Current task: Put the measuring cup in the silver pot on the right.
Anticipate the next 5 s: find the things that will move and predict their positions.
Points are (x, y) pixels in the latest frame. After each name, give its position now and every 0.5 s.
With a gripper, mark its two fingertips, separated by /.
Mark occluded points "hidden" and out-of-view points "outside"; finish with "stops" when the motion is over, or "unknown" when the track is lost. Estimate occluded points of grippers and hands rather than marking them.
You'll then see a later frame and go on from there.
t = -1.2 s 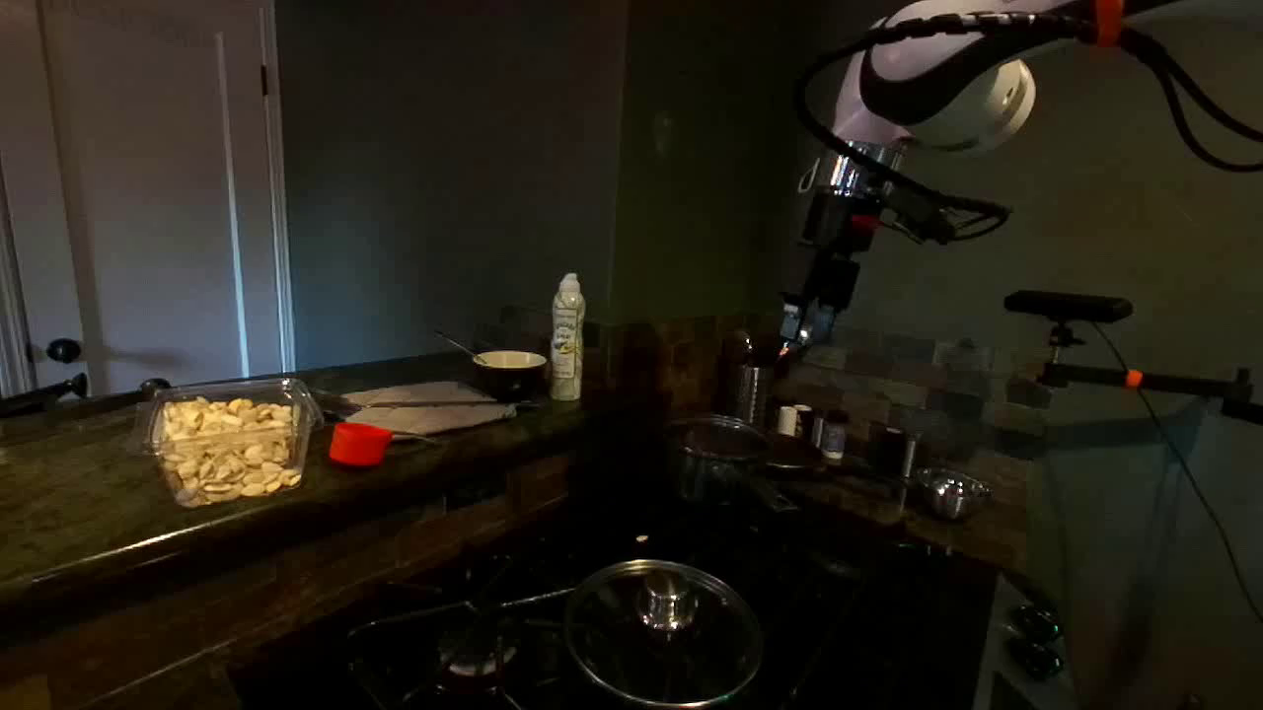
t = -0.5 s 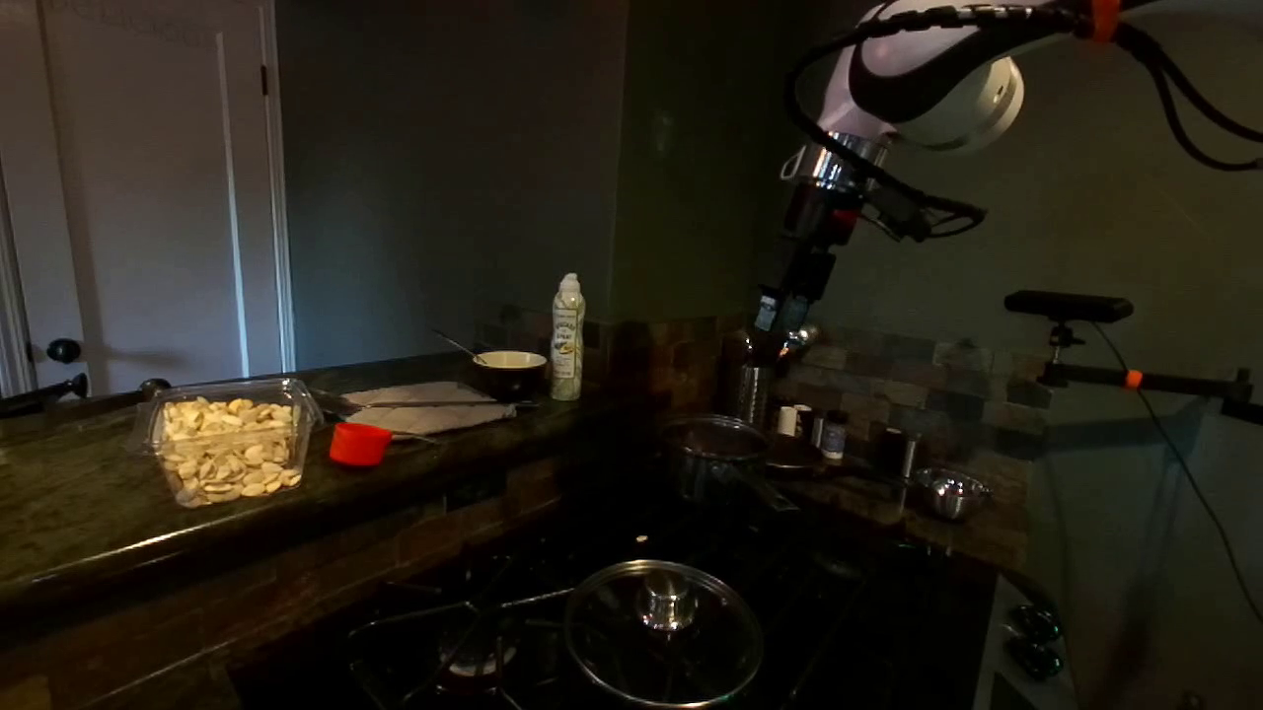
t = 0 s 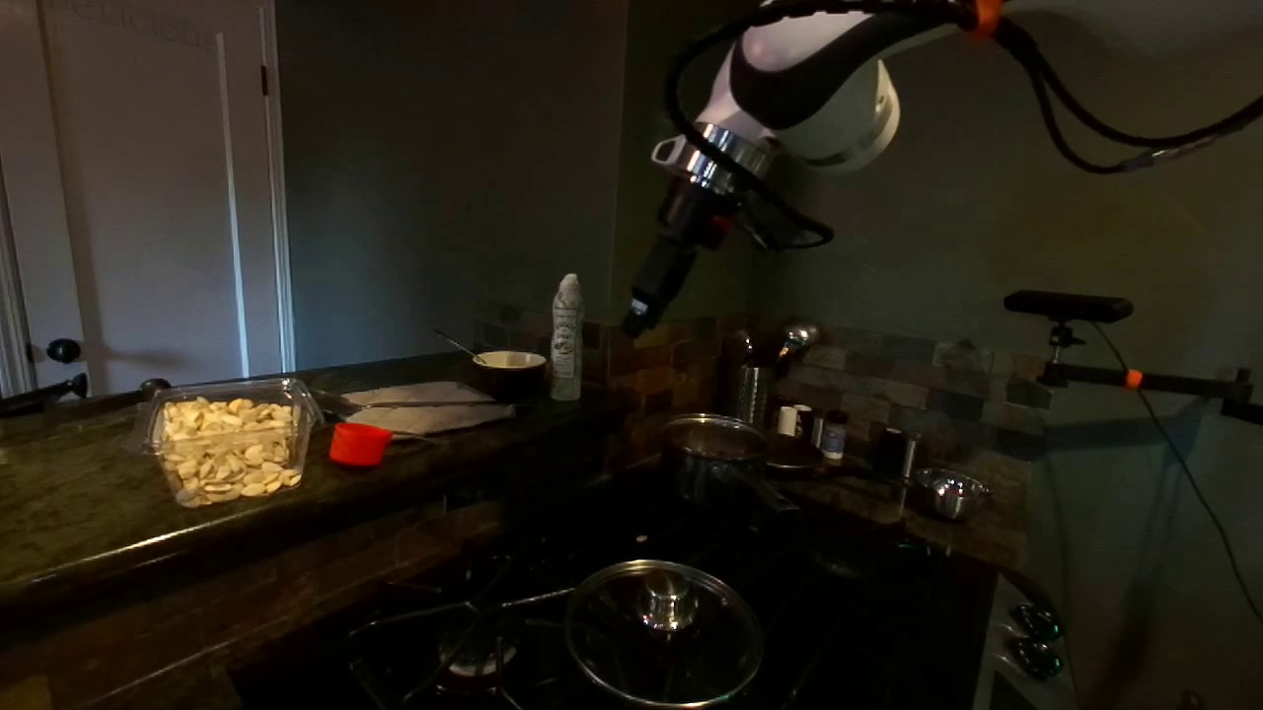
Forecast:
red measuring cup: (363, 444) (363, 444) (363, 444) (363, 444) (363, 444) (363, 444) (363, 444) (366, 440) (426, 393) (522, 399) (606, 412)
gripper: (648, 328)/(632, 336) (544, 328)/(536, 338) (514, 332)/(504, 344) (415, 386)/(407, 415) (379, 413)/(373, 446) (363, 429)/(358, 458) (359, 453)/(357, 467) (363, 452)/(363, 454) (422, 404)/(422, 405) (499, 386)/(498, 386) (610, 424)/(609, 425)

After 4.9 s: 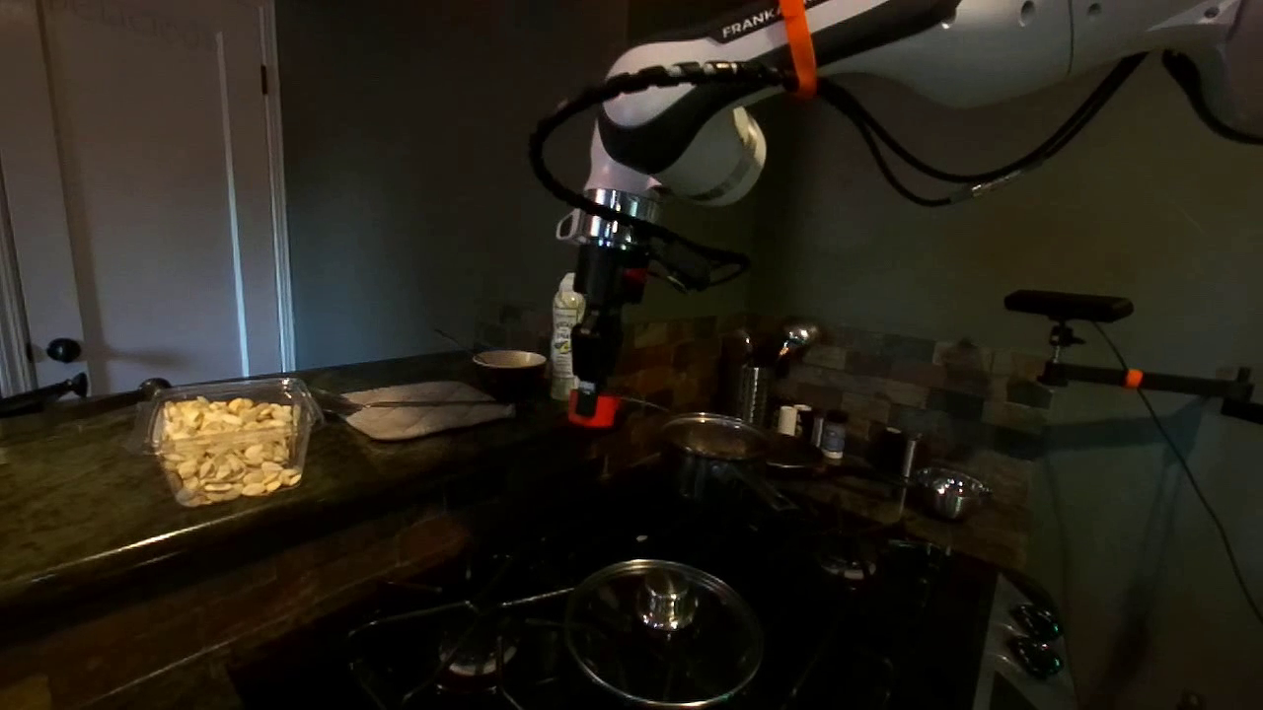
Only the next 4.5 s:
red measuring cup: (596, 410) (637, 414) (713, 392) (728, 404) (723, 432) (719, 442) stops
gripper: (589, 416)/(588, 417) (630, 426)/(629, 427) (720, 399)/(720, 401) (719, 416)/(719, 418) (706, 444)/(705, 446) (689, 458)/(688, 460) (694, 451)/(685, 463) (702, 373)/(679, 399) (651, 310)/(635, 334) (552, 347)/(547, 371)

